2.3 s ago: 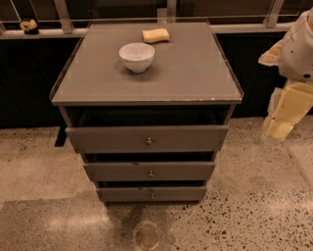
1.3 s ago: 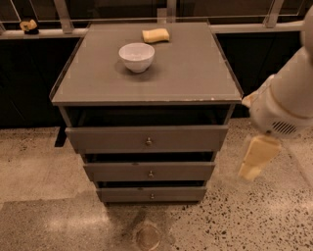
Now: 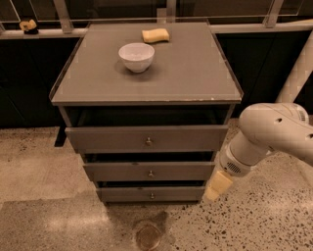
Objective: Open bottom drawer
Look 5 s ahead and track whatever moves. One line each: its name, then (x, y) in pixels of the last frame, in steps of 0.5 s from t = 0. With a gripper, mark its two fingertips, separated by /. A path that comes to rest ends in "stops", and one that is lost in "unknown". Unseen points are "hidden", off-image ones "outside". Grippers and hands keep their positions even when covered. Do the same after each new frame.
robot gripper with yellow fingers: (206, 200)/(217, 158) (203, 203)/(215, 162) (204, 212)/(215, 172) (207, 235)/(218, 194) outside outside outside outside (193, 249)/(203, 228) (189, 249)/(199, 218) (183, 249)/(196, 211)

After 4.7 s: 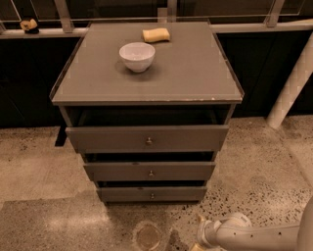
robot gripper with yellow fingers: (188, 249)/(198, 215) (180, 248)/(195, 209) (176, 248)/(192, 208) (172, 247)/(189, 208) (166, 239)/(182, 203) (168, 233)/(185, 196) (169, 220)/(188, 186) (161, 215)/(180, 183) (159, 214)/(179, 183) (157, 212)/(178, 183) (157, 211)/(180, 182)

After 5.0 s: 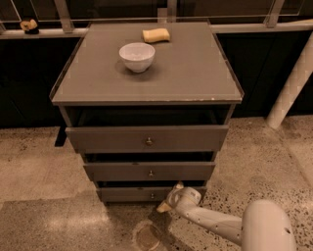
robot gripper with yellow fingers: (157, 211)/(180, 182) (159, 208)/(180, 183) (162, 200)/(179, 183) (165, 197)/(179, 184) (166, 197)/(179, 184) (166, 197)/(179, 184) (167, 198)/(179, 185) (167, 200)/(179, 186) stops

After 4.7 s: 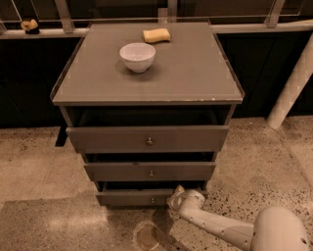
grey wooden drawer with brass knob: (152, 195) (152, 195) (151, 196) (151, 198) (151, 199) (151, 199) (151, 199) (151, 200) stops
robot gripper with yellow fingers: (167, 200)/(179, 186) (167, 202)/(179, 187) (167, 204)/(179, 189) (166, 207)/(179, 191) (166, 209)/(179, 193) (167, 209)/(180, 194) (167, 210)/(180, 194) (167, 211)/(180, 196) (167, 213)/(180, 198) stops

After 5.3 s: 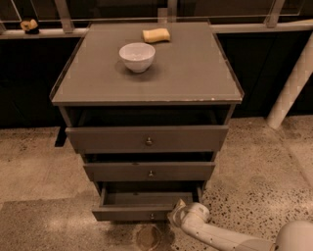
robot gripper with yellow fingers: (168, 215)/(180, 200) (168, 216)/(181, 201) (168, 218)/(181, 202) (169, 220)/(181, 204) (169, 220)/(181, 204) (168, 221)/(181, 206) (169, 222)/(181, 206) (169, 224)/(181, 208) stops

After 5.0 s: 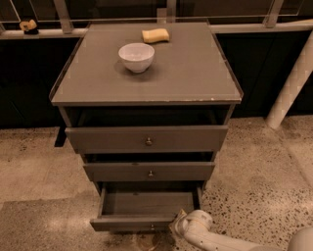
grey wooden drawer with brass knob: (151, 207) (151, 208) (151, 209) (151, 209) (151, 210) (151, 211) (151, 213) stops
robot gripper with yellow fingers: (169, 226)/(181, 210) (170, 227)/(182, 212) (170, 228)/(182, 213) (170, 230)/(182, 214) (170, 232)/(183, 216) (171, 235)/(183, 218) (171, 238)/(183, 222) (172, 240)/(184, 223) (172, 242)/(184, 225) stops

